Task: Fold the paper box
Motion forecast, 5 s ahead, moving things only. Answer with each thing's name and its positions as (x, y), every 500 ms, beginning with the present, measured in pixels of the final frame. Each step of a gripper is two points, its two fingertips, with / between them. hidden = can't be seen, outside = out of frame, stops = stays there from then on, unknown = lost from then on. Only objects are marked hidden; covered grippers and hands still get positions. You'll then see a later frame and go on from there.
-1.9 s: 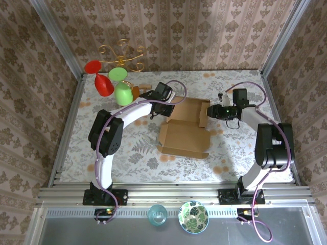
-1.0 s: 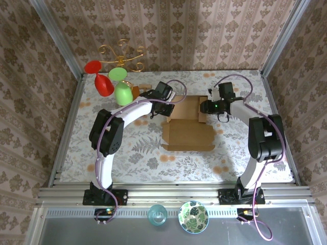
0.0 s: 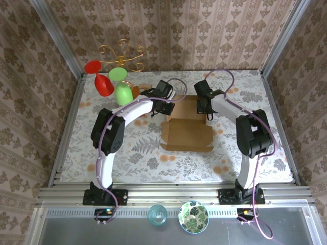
brown cardboard box: (187, 124) (187, 124) (186, 123) (184, 122) (184, 121) (182, 121) stops
robot's left gripper: (168, 110)/(169, 110) (169, 110)/(169, 110) (168, 109)/(169, 109) (167, 107)/(169, 108) (168, 109)/(168, 109) (165, 109)/(165, 110) (163, 111)/(164, 111) (159, 110)/(165, 111) (162, 109)/(168, 110) (164, 106)/(165, 106) (163, 106)/(164, 106)
robot's right gripper: (207, 109)/(208, 109) (208, 110)/(208, 110) (207, 110)/(207, 110) (205, 110)/(206, 110) (204, 110)/(205, 110) (202, 110)/(203, 110) stops

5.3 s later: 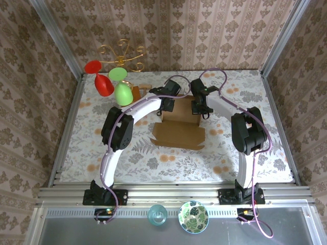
brown cardboard box: (180, 122) (183, 119) (186, 115) (189, 111) (190, 112) (188, 111) (183, 112) (178, 120) (174, 125) (173, 127) (177, 126)
robot's left gripper: (163, 105)/(164, 106) (160, 104)/(168, 105) (159, 93)/(167, 93) (156, 115)/(162, 112) (162, 122)/(167, 119) (166, 117)/(166, 117) (160, 102)/(160, 102) (168, 98)/(168, 99) (169, 101)/(169, 101) (169, 102)/(169, 102) (142, 90)/(151, 93)
robot's right gripper: (200, 111)/(201, 111) (200, 112)/(201, 112) (202, 112)/(203, 112) (212, 117)/(212, 118) (211, 119)/(211, 120) (207, 119)/(212, 123) (202, 105)/(212, 111) (201, 96)/(208, 98) (189, 104)/(196, 97) (188, 106)/(188, 105) (193, 106)/(193, 106)

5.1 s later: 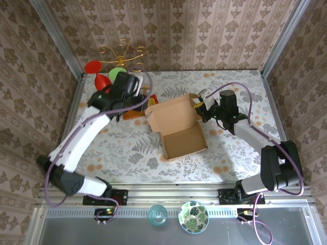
brown cardboard box: (178, 126) (181, 126) (183, 124) (184, 119) (186, 115) (188, 114) (191, 114) (193, 115) (195, 120) stops
robot's left gripper: (135, 98)/(145, 101) (144, 125)/(153, 126) (151, 122)/(159, 123) (160, 116)/(161, 116) (167, 101)/(167, 101) (169, 100)/(170, 100) (171, 104)/(172, 104) (174, 110)/(174, 110) (177, 112)/(177, 112) stops
robot's right gripper: (195, 106)/(195, 106) (200, 106)/(200, 106) (200, 106)/(200, 106) (201, 105)/(201, 105) (206, 98)/(206, 98) (207, 94)/(208, 94) (208, 101)/(209, 101) (209, 105)/(213, 106) (213, 110)/(220, 114) (220, 103)/(223, 111) (203, 99)/(203, 108)

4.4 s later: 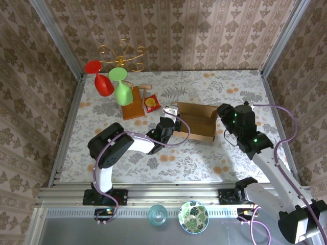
brown cardboard box: (196, 122) (197, 121) (198, 120) (197, 120) (198, 123) (200, 126) (201, 128) (201, 129) (201, 130) (197, 130) (194, 128)
robot's left gripper: (177, 112)/(177, 112) (177, 113)/(177, 113) (177, 113)/(178, 113) (169, 117)/(176, 119) (163, 111)/(169, 110) (171, 124)/(178, 122) (179, 128)/(185, 124) (182, 130)/(185, 129) (182, 130)/(183, 129) (177, 129)/(178, 128) (175, 128)/(175, 128)
robot's right gripper: (221, 107)/(225, 114) (205, 98)/(205, 107) (201, 105)/(201, 107) (203, 116)/(203, 117) (204, 126)/(204, 128) (207, 130)/(210, 139) (211, 132)/(216, 142) (212, 135)/(218, 145) (222, 121)/(233, 130) (210, 122)/(220, 131) (201, 119)/(208, 128)

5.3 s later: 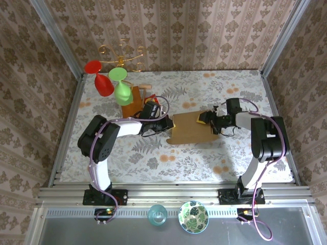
brown cardboard box: (193, 128) (190, 126) (188, 126) (185, 127) (181, 128) (177, 129) (172, 131) (167, 135) (164, 136) (163, 135) (162, 134)
robot's left gripper: (173, 126)/(174, 126) (161, 117)/(166, 115) (152, 129)/(157, 123) (149, 143)/(150, 131) (156, 141)/(155, 129) (160, 137)/(159, 128) (157, 138)/(156, 131) (148, 144)/(148, 137) (145, 144)/(145, 137) stops
robot's right gripper: (197, 121)/(202, 128) (197, 120)/(200, 126) (201, 119)/(202, 127) (191, 123)/(193, 131) (184, 124)/(186, 131) (182, 123)/(184, 130) (185, 120)/(189, 133) (198, 117)/(206, 125) (193, 126)/(197, 125) (186, 126)/(191, 124) (185, 125)/(188, 123)

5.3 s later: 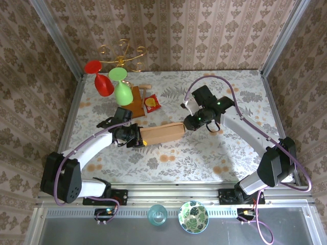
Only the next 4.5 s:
robot's right gripper: (186, 125)/(189, 124) (186, 125)/(186, 125) (184, 124)/(184, 124) (184, 124)/(184, 124) (184, 126)/(184, 126) (184, 128)/(184, 128) (187, 131)/(189, 130) (192, 133)/(199, 131) (185, 110)/(191, 115) (182, 116)/(187, 122)

